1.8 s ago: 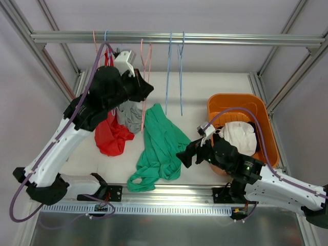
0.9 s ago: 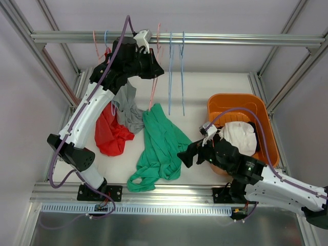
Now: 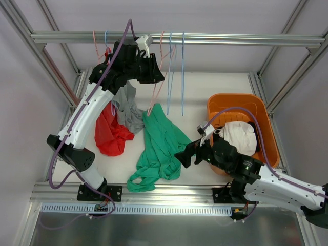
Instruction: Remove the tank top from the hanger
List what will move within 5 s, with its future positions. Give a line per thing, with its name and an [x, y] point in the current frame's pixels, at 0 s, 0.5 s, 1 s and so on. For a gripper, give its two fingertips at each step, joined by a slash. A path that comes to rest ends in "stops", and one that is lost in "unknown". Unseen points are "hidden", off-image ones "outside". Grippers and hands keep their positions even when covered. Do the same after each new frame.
green tank top: [160, 149] [160, 149] [160, 149] [159, 156] [168, 164] [196, 145] [220, 136] [239, 132] [245, 134] [242, 136] [245, 125]
robot's left gripper: [160, 78]/[164, 78] [128, 95]/[147, 95] [100, 124]/[119, 128] [97, 130]/[116, 134] [95, 134]/[115, 137] [90, 134]/[110, 136] stops
robot's right gripper: [175, 154]/[188, 145] [166, 159]/[178, 147] [154, 145]/[166, 133] [154, 150]/[159, 146] [167, 155]/[167, 155] [199, 132]/[199, 132] [228, 123]/[229, 122] [258, 112]/[259, 112] [257, 119]/[258, 119] [256, 119]/[257, 119] [263, 89]/[264, 90]

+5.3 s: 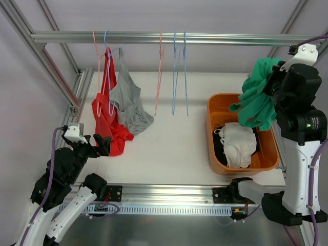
green tank top: [258, 95] [239, 126] [231, 130] [229, 128] stops
grey tank top: [129, 103] [129, 103] [129, 103] [129, 103] [129, 102] [130, 102] [132, 104] [136, 119] [139, 135] [142, 147] [142, 147]
blue wire hanger: [112, 73] [112, 73] [112, 73] [112, 73] [112, 73] [115, 73] [120, 80] [125, 109] [131, 141] [135, 164] [135, 163]
robot's left gripper: [90, 135]/[110, 136] [90, 135]/[110, 136] [89, 97]/[112, 97] [103, 73]/[120, 73] [111, 70]/[117, 70] [113, 65]/[114, 65] [117, 74]/[117, 74] [124, 138]/[124, 138] [131, 169]/[131, 169] [131, 165]/[131, 165] [130, 164]/[130, 164]
robot's right gripper: [273, 77]/[274, 77] [239, 114]/[248, 115] [229, 104]/[249, 107] [213, 122]/[227, 117] [210, 123]/[223, 119] [210, 123]/[222, 120] [209, 125]/[220, 120] [199, 146]/[205, 137] [181, 160]/[187, 153] [165, 154]/[173, 149] [163, 150]/[165, 148]

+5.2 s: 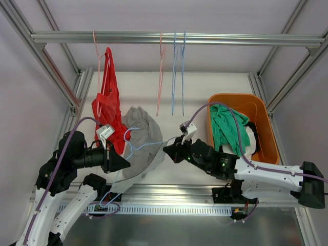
grey tank top: [142, 147] [146, 144] [147, 142] [151, 142] [155, 145] [156, 146] stops
blue wire hanger: [135, 162] [137, 161] [147, 137] [148, 94] [132, 94] [131, 91] [141, 78] [147, 73] stops
robot's left gripper: [131, 163]/[131, 163] [131, 163]/[131, 163] [134, 149]/[134, 149] [136, 104]/[136, 104] [110, 112]/[110, 112] [122, 121]/[122, 121] [137, 78]/[137, 78] [148, 69]/[148, 69] [136, 76]/[150, 78] [98, 107]/[119, 108] [90, 128]/[111, 128]
robot's right gripper: [164, 148]/[164, 148] [187, 131]/[187, 131] [189, 138]/[189, 138] [190, 145]/[190, 145] [179, 154]/[180, 153] [175, 158]/[186, 145] [179, 157]/[191, 144] [180, 160]/[192, 147] [169, 161]/[181, 149] [155, 152]/[169, 143] [158, 151]/[159, 151]

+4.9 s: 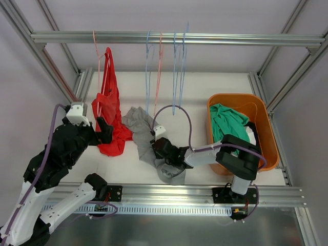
grey tank top: [155, 146] [167, 155] [210, 148] [237, 134] [242, 138] [239, 140] stops
robot's left gripper: [91, 126]/[113, 126] [85, 132]/[106, 130] [85, 133]/[105, 131] [83, 134]/[103, 132] [83, 134]/[103, 132] [80, 125]/[101, 125] [86, 70]/[111, 68] [94, 66]/[103, 66] [101, 68]/[102, 68] stops
robot's right gripper: [155, 149]/[160, 146] [171, 148]/[171, 148] [215, 131]/[215, 131] [265, 101]/[266, 101] [249, 114]/[249, 114] [234, 121]/[254, 125] [217, 128]/[234, 123] [209, 136]/[223, 129] [209, 135]/[222, 128] [209, 134]/[221, 127] [208, 134]/[220, 126]

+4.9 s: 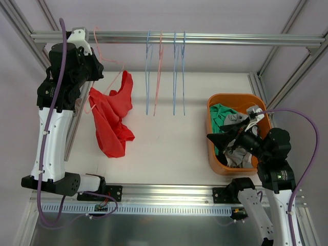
red tank top: [113, 116] [113, 124] [113, 124] [113, 124] [112, 124] [111, 125] [110, 129] [111, 134] [110, 134] [110, 135] [110, 138]
pink wire hanger: [104, 75] [105, 76] [106, 75] [106, 75] [104, 75] [99, 74] [97, 98] [96, 125] [96, 131] [95, 130] [96, 119]
robot's left gripper: [103, 66]/[103, 66] [104, 67]/[104, 67] [104, 65]/[104, 65] [102, 67]/[102, 67] [101, 66]/[101, 66] [96, 63]/[96, 63] [93, 89]/[93, 89] [93, 118]/[94, 118] [94, 123]/[95, 123] [94, 123]/[94, 123] [93, 110]/[93, 109]
robot's right gripper: [208, 134]/[220, 127] [208, 134]/[220, 127] [208, 134]/[220, 127] [208, 134]/[220, 127] [208, 135]/[220, 127] [208, 135]/[220, 127] [188, 154]/[190, 139] [112, 162]/[117, 145] [88, 163]/[91, 151] [86, 160]/[86, 160] [89, 173]/[89, 173]

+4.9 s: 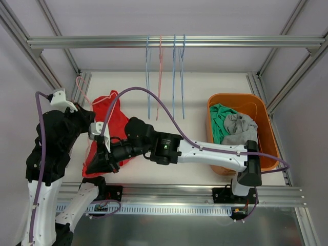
red tank top: [110, 137] [115, 141] [136, 145] [165, 153] [164, 154] [164, 155] [164, 155] [164, 155] [164, 155] [164, 155] [160, 156]
pink wire hanger: [96, 121] [96, 108] [95, 115] [97, 114] [105, 95] [118, 78] [130, 74] [132, 74] stops
robot's left gripper: [94, 112]/[94, 112] [91, 99]/[91, 98] [88, 110]/[88, 110] [94, 109]/[94, 109] [101, 92]/[101, 92] [118, 70]/[119, 70] [130, 66]/[130, 66] [135, 66]/[135, 66] [102, 81]/[124, 79] [77, 120]/[98, 116] [76, 139]/[97, 135]
robot's right gripper: [86, 171]/[86, 171] [127, 172]/[127, 172] [206, 140]/[206, 140] [171, 148]/[171, 148] [163, 156]/[176, 139] [176, 154]/[189, 138] [177, 154]/[191, 139] [175, 155]/[189, 140] [162, 158]/[176, 144] [153, 158]/[167, 148] [156, 160]/[156, 159]

